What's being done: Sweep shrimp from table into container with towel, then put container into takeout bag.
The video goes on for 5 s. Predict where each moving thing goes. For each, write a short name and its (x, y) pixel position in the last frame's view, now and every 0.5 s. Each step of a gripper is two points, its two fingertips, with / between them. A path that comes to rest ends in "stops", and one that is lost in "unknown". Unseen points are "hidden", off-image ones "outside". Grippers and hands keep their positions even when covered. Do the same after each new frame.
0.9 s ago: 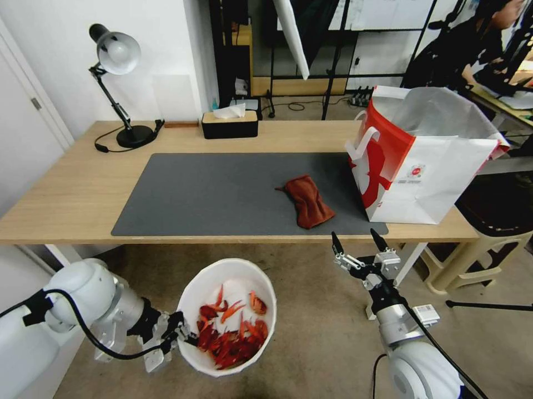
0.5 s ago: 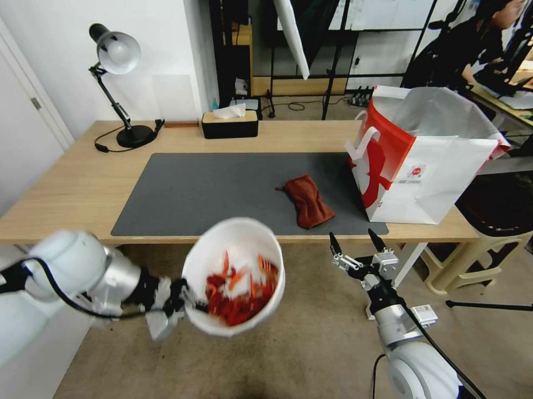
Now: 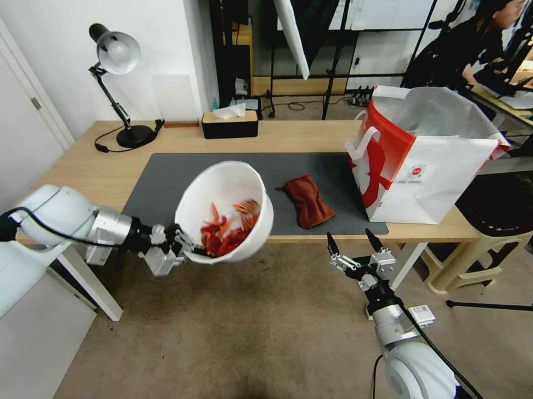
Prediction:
white bowl of shrimp: (224, 213) (239, 188) (280, 151) (322, 118) (373, 94) (424, 71) (434, 74) (422, 100) (406, 137) (412, 139) (417, 141)
robot's left gripper: (211, 254)/(211, 254) (230, 228)/(230, 228) (269, 182)/(268, 182) (299, 169)/(299, 169) (339, 123)/(339, 123) (405, 117)/(405, 117) (405, 126)/(405, 126) (414, 116)/(406, 129) (426, 97)/(405, 135) (406, 58)/(420, 100) (348, 94)/(387, 107)
robot's right gripper: (366, 230)/(329, 234) (360, 232)/(323, 236) (360, 235)/(323, 238) (360, 237)/(323, 240) (362, 238)/(325, 241) (368, 239)/(331, 242) stops

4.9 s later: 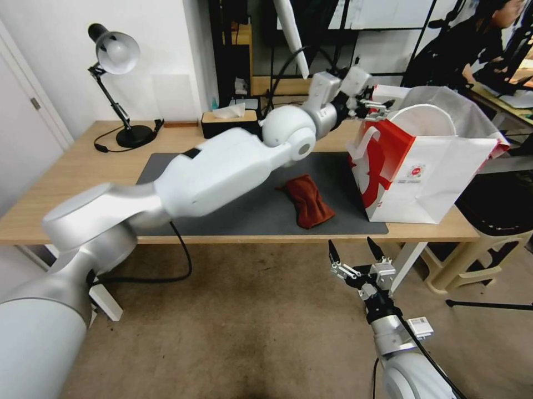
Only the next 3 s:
robot's left gripper: (354, 86)/(392, 102) (284, 135)/(319, 146) (215, 185)/(250, 194) (188, 227)/(227, 233) (178, 248)/(218, 249) stops
robot's right gripper: (368, 239)/(331, 242) (372, 238)/(334, 241) (374, 235)/(336, 238) (376, 243)/(337, 245) (375, 247)/(336, 249) stops

